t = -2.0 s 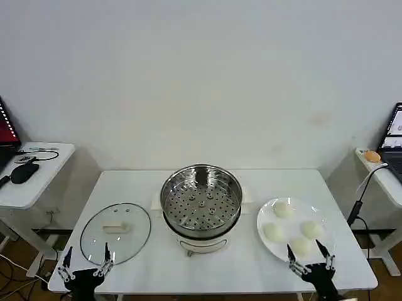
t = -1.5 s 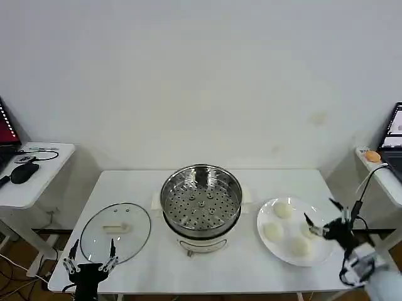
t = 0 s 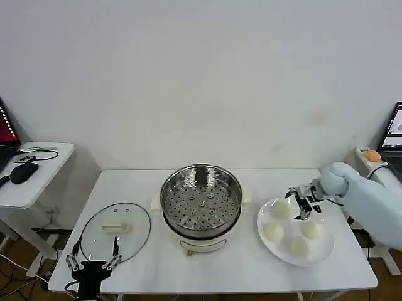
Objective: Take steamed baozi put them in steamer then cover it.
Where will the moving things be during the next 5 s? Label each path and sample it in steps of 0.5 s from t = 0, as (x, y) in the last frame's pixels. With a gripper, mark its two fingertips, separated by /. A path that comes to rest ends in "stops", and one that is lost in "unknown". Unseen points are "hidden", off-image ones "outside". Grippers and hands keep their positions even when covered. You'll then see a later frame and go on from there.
white baozi: (283, 209) (282, 207) (282, 205) (276, 202) (249, 190) (222, 179) (200, 171) (197, 180) (194, 183) stops
robot's left gripper: (86, 233)/(116, 233) (84, 233)/(115, 233) (85, 231)/(115, 232) (85, 230)/(115, 231) (82, 230)/(113, 230) (77, 230)/(109, 230) (72, 232)/(105, 231) (71, 232)/(104, 231) (72, 232)/(104, 231) (79, 227)/(111, 227) (88, 221)/(119, 223)
robot's right gripper: (289, 220)/(283, 202) (285, 219)/(279, 202) (284, 217)/(279, 204) (285, 200)/(280, 187) (263, 159)/(257, 146) (216, 166)/(205, 155) (204, 179)/(190, 173) (203, 187)/(189, 182) (206, 185)/(187, 180) (228, 168)/(209, 159) (282, 194)/(267, 177)

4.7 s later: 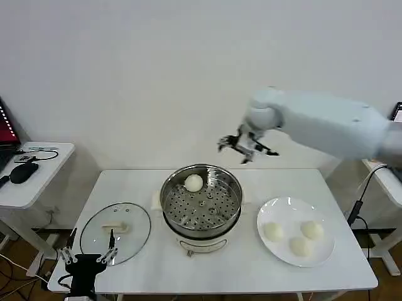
white baozi: (273, 231) (273, 231) (273, 231) (273, 231) (273, 231) (272, 231) (271, 216) (269, 192) (246, 171) (197, 181) (179, 196)
robot's left gripper: (81, 225)/(112, 225) (91, 221)/(121, 223) (90, 223)/(120, 225) (90, 223)/(120, 225) (89, 223)/(119, 225) (90, 223)/(119, 225) (91, 222)/(121, 224) (91, 220)/(121, 222) (87, 217)/(117, 219) (83, 214)/(114, 216) (82, 213)/(113, 215)
robot's right gripper: (253, 170)/(235, 158) (289, 209)/(276, 190) (288, 234)/(278, 214) (284, 242)/(276, 222) (275, 243)/(267, 224) (273, 240)/(268, 226) (279, 235)/(273, 221) (274, 201)/(269, 186) (237, 181)/(231, 166) (193, 195)/(189, 180) (177, 205)/(174, 191)

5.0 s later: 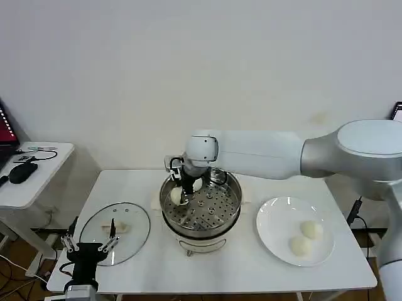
robot's left gripper: (82, 213)/(113, 215) (83, 213)/(114, 215) (85, 212)/(116, 214) (92, 212)/(122, 215) (102, 221)/(130, 225) (111, 228)/(138, 233) stops
robot's right gripper: (177, 205)/(174, 191) (176, 211)/(171, 191) (180, 205)/(175, 186) (227, 198)/(220, 177) (279, 214)/(271, 193) (306, 238)/(298, 216) (307, 250)/(298, 228) (305, 257)/(297, 236) (303, 257)/(296, 236) (302, 256)/(296, 237) (302, 255)/(296, 239)

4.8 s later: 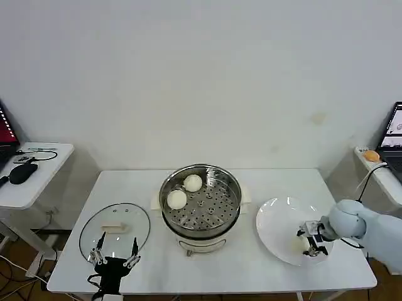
white baozi: (300, 245) (303, 240) (298, 218) (271, 199) (243, 180) (220, 193) (202, 211) (201, 218) stops
robot's left gripper: (110, 229)/(137, 234) (109, 229)/(136, 234) (105, 228)/(132, 232) (101, 227)/(129, 231) (95, 226)/(123, 230) (87, 225)/(116, 228) (83, 224)/(113, 227) (85, 224)/(115, 226) (87, 223)/(117, 226) (93, 218)/(122, 222) (100, 214)/(128, 219)
robot's right gripper: (300, 255)/(295, 239) (303, 249)/(297, 234) (300, 225)/(294, 210) (284, 198)/(277, 182) (248, 184)/(238, 170) (214, 203)/(201, 192) (209, 220)/(194, 212) (210, 225)/(192, 217) (213, 219)/(193, 211) (237, 195)/(219, 181) (289, 204)/(275, 187)

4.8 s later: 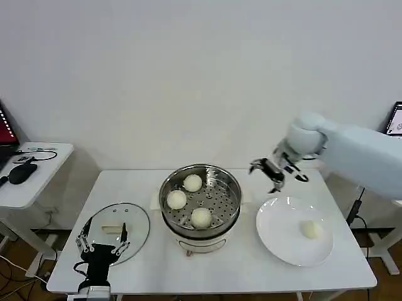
white baozi: (312, 230) (312, 230) (312, 230) (312, 230) (305, 216) (297, 199) (290, 182) (241, 175) (214, 180) (212, 190) (212, 194)
robot's right gripper: (268, 196)/(253, 180) (310, 219)/(298, 200) (322, 235)/(312, 216) (319, 240)/(310, 221) (313, 238)/(308, 225) (314, 229)/(309, 216) (290, 192)/(285, 178) (243, 184)/(237, 169) (216, 190)/(212, 175) (213, 198)/(210, 184) (214, 204)/(210, 185)

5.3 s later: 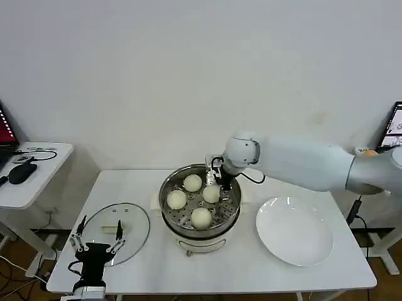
glass lid with cream handle: (116, 234) (116, 234) (116, 234) (116, 234) (116, 234) (116, 234) (116, 234) (114, 232) (115, 224) (119, 206) (124, 188)
robot's left gripper: (91, 213)/(121, 217) (93, 211)/(122, 215) (97, 212)/(125, 217) (97, 213)/(124, 220) (104, 217)/(120, 229) (112, 220)/(117, 234) (111, 212)/(114, 225) (113, 212)/(113, 212) (114, 210)/(114, 210) (104, 199)/(104, 199) (99, 166)/(99, 166)
robot's right gripper: (216, 201)/(212, 182) (222, 187)/(219, 166) (226, 159)/(234, 138) (235, 147)/(256, 132) (314, 195)/(339, 192) (318, 222)/(344, 220) (316, 230)/(342, 228) (316, 233)/(343, 231) (316, 232)/(342, 230) (310, 230)/(336, 228) (302, 229)/(328, 225)

